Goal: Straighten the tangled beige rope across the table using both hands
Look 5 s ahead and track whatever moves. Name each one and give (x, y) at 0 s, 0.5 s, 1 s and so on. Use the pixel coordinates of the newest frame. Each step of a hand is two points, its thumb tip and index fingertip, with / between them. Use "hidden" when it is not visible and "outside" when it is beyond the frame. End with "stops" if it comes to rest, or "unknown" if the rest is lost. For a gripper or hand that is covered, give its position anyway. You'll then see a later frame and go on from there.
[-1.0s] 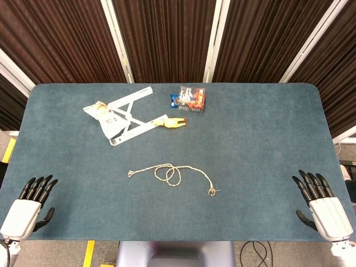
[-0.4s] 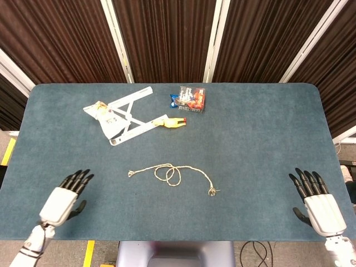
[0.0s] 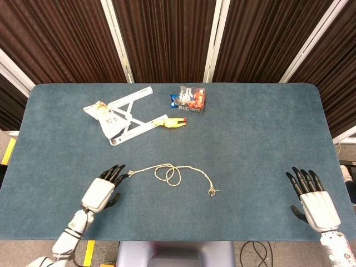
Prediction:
beige rope: (174, 174) (174, 174) (174, 174) (174, 174) (174, 174) (173, 174) (171, 174) (169, 175) (168, 175) stops
left robot hand: (119, 194)/(128, 175) (131, 182)/(137, 171) (132, 177)/(134, 172) (132, 176)/(134, 171) (132, 176)/(133, 172) (130, 176)/(132, 171) (123, 177)/(126, 172) (120, 175)/(122, 171) (118, 173)/(120, 170) (116, 173)/(118, 169) (114, 171)/(115, 167)
right robot hand: (291, 206)/(286, 172) (290, 205)/(285, 171) (291, 204)/(286, 171) (291, 204)/(287, 170) (292, 204)/(287, 170) (281, 204)/(273, 171) (243, 200)/(234, 182) (217, 192)/(212, 182) (210, 188)/(207, 181) (209, 187)/(206, 181) (210, 185)/(206, 180)

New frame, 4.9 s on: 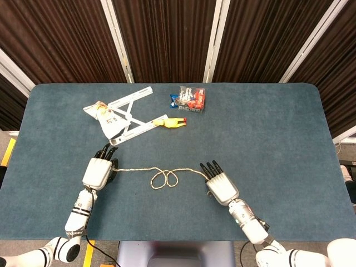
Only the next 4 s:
beige rope: (166, 175) (164, 176) (164, 171) (170, 154) (177, 158) (181, 160) (184, 165) (191, 167) (191, 167)
left robot hand: (115, 172)/(117, 168) (108, 169)/(110, 165) (90, 160)/(92, 156) (74, 159)/(75, 155) (73, 160)/(74, 156) (75, 162)/(76, 158) (78, 167)/(80, 163) (82, 169)/(87, 155) (76, 170)/(77, 144)
right robot hand: (209, 186)/(205, 181) (214, 181)/(211, 175) (239, 167)/(238, 160) (267, 157)/(266, 152) (283, 156)/(282, 151) (287, 160)/(286, 155) (287, 166)/(286, 161) (285, 170)/(282, 153) (293, 168)/(290, 140)

